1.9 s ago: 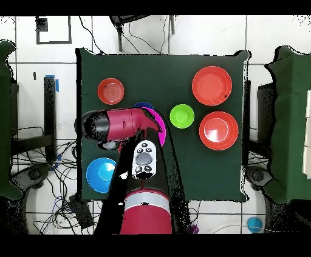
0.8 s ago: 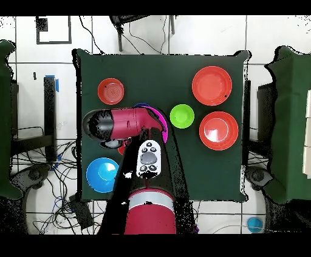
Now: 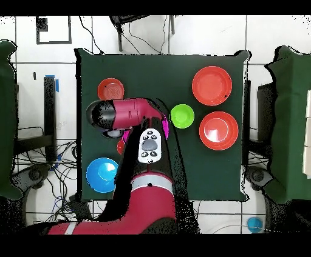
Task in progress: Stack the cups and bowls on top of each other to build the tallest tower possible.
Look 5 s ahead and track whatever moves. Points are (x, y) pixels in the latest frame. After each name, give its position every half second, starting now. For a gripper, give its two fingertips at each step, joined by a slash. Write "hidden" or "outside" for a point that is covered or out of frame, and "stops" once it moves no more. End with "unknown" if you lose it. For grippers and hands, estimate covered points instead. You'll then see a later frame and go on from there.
large magenta bowl: (145, 129) (144, 127) (145, 126) (145, 127) (145, 130) (140, 134) (137, 137) (137, 137) (137, 136) (138, 136) (139, 138)
red cup: (125, 146) (125, 146) (124, 146) (124, 146) (121, 148) (111, 146) (102, 138) (102, 133) stops
gripper: (126, 126)/(126, 126) (126, 118)/(126, 118) (126, 116)/(126, 116) (126, 116)/(128, 116) (123, 117)/(132, 118) (124, 120)/(133, 120) (124, 120)/(134, 120) (125, 120)/(134, 120) (124, 115)/(133, 115) (126, 117)/(136, 117) (125, 118)/(134, 118)

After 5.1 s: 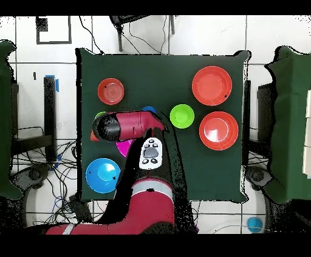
large magenta bowl: (139, 139) (143, 145) stops
gripper: (125, 119)/(134, 119) (126, 128)/(135, 128) (126, 131)/(135, 131) (125, 132)/(134, 132) (126, 132)/(135, 132) (125, 131)/(134, 131) (130, 131)/(130, 131) (130, 131)/(130, 131) (130, 130)/(130, 130) (124, 124)/(124, 124) (100, 128)/(100, 128)

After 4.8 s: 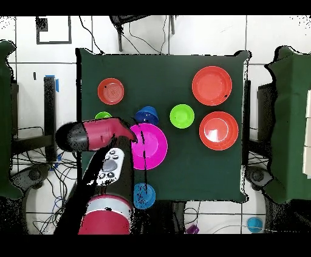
gripper: (110, 127)/(110, 127) (87, 129)/(87, 129) (94, 131)/(94, 131) (106, 131)/(106, 131) (113, 129)/(113, 129) (114, 124)/(114, 124) (111, 120)/(111, 120) (99, 127)/(99, 127) (93, 140)/(93, 140) (95, 147)/(97, 148) (96, 147)/(107, 150)

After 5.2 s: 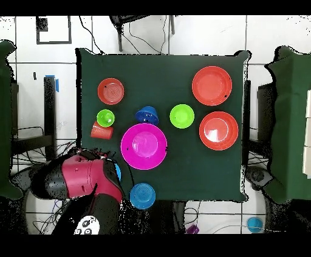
gripper: (98, 149)/(108, 151) (98, 147)/(108, 149) (96, 145)/(106, 146) (95, 145)/(105, 147) (95, 146)/(105, 147) (93, 146)/(102, 147) (84, 146)/(93, 147) (85, 146)/(95, 147) (90, 146)/(99, 148) (97, 145)/(106, 147) (108, 148)/(116, 150)

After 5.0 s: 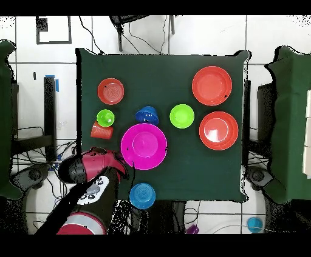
gripper: (107, 148)/(116, 150) (107, 151)/(115, 153) (102, 151)/(110, 152) (99, 148)/(108, 149) (95, 145)/(104, 147) (86, 143)/(95, 145) (82, 147)/(92, 148) (88, 153)/(98, 154) (89, 159)/(99, 160) stops

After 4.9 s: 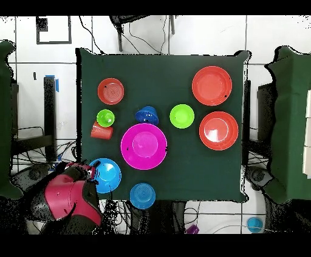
gripper: (87, 160)/(97, 161) (90, 159)/(100, 161) (92, 159)/(102, 161) (94, 159)/(103, 161) (97, 162)/(106, 164) (97, 164)/(105, 165) (96, 164)/(104, 165) (95, 163)/(104, 164) (90, 163)/(99, 164) (86, 162)/(95, 163) (94, 158)/(104, 160)

